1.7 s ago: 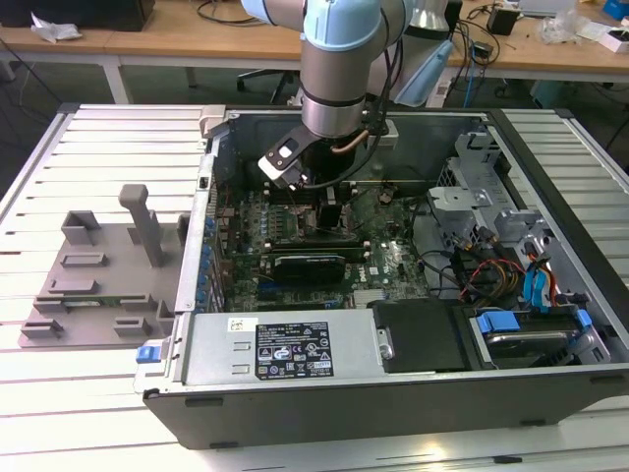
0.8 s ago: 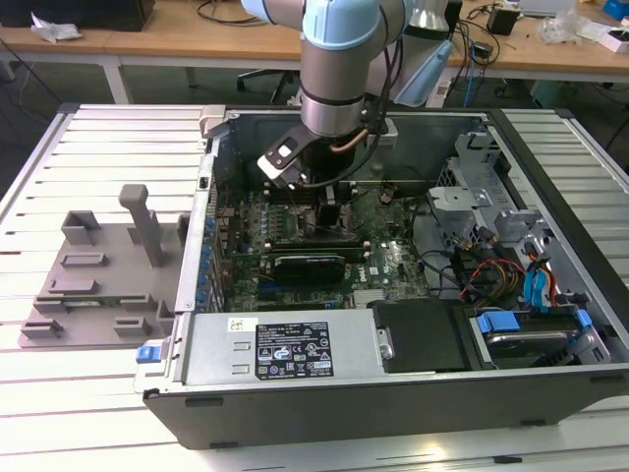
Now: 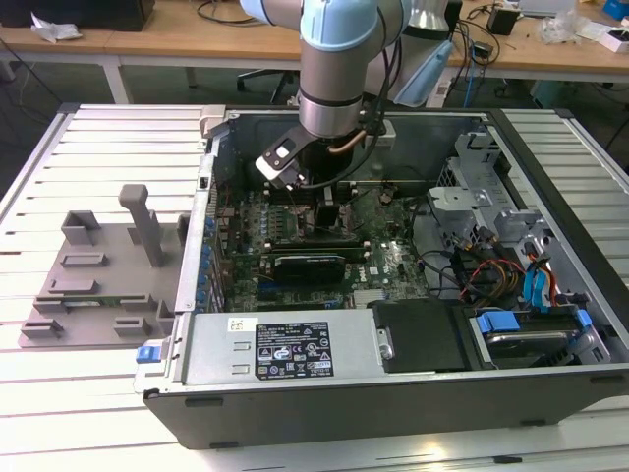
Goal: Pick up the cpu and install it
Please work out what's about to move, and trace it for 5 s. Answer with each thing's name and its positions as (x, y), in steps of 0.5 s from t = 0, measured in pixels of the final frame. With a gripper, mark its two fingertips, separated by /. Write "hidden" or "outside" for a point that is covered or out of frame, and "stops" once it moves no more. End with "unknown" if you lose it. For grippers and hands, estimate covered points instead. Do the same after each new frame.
gripper: (319, 234)/(316, 214) (319, 235)/(315, 215) (319, 236)/(315, 213) (319, 234)/(316, 211) (320, 227)/(316, 204) (319, 219)/(317, 207) (319, 208)/(319, 207) (320, 198)/(319, 198) (320, 191)/(320, 190) (321, 181)/(321, 181) (322, 173)/(322, 173)

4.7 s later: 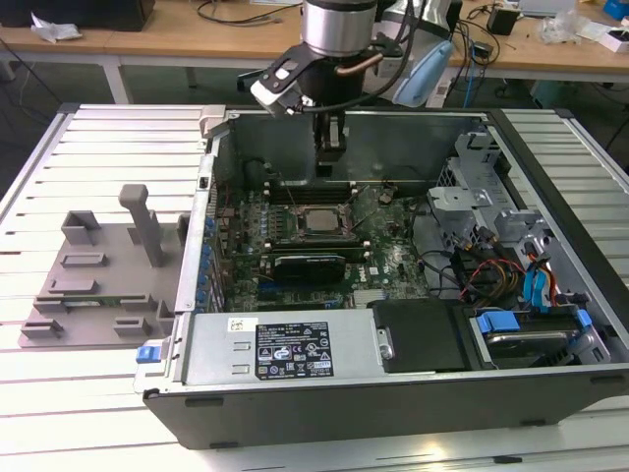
gripper: (322, 178)/(322, 178) (322, 170)/(322, 169) (323, 163)/(323, 163) (323, 163)/(323, 163) (323, 163)/(323, 163) (329, 163)/(329, 163) (336, 163)/(336, 163) (346, 163)/(346, 163) (364, 163)/(364, 162) (374, 162)/(374, 162) (381, 163)/(381, 162)

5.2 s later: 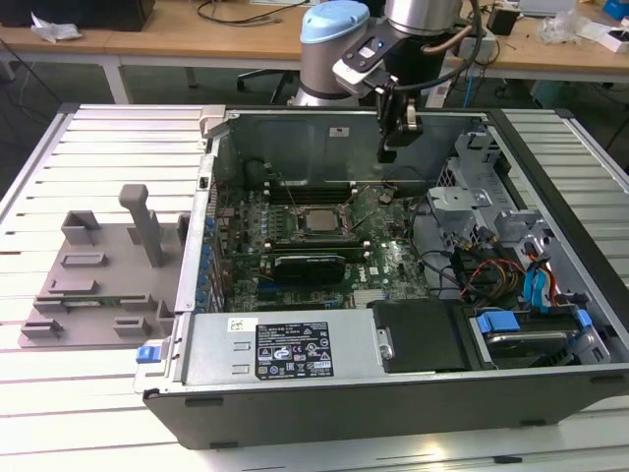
gripper: (383, 163)/(383, 163) (392, 163)/(392, 163) (398, 163)/(398, 163) (403, 164)/(403, 163) (407, 164)/(407, 164) (411, 164)/(411, 164) (415, 165)/(415, 164) (417, 165)/(417, 165) (414, 171)/(414, 171) stops

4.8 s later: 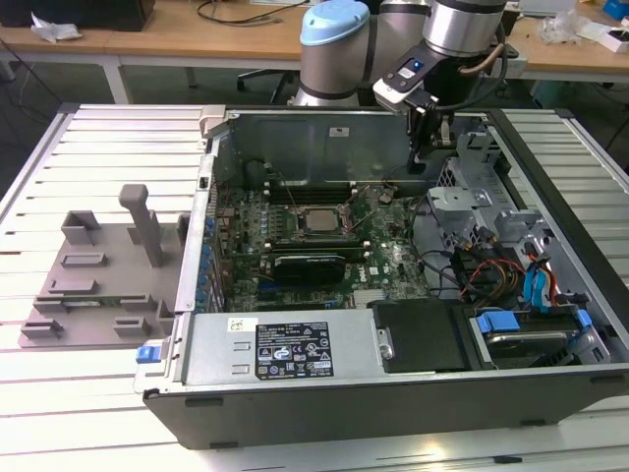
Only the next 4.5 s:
gripper: (413, 173)/(413, 173) (413, 174)/(413, 174) (412, 176)/(412, 175) (411, 178)/(411, 178) (410, 181)/(410, 180) (410, 183)/(410, 183) (409, 185)/(409, 185) stops

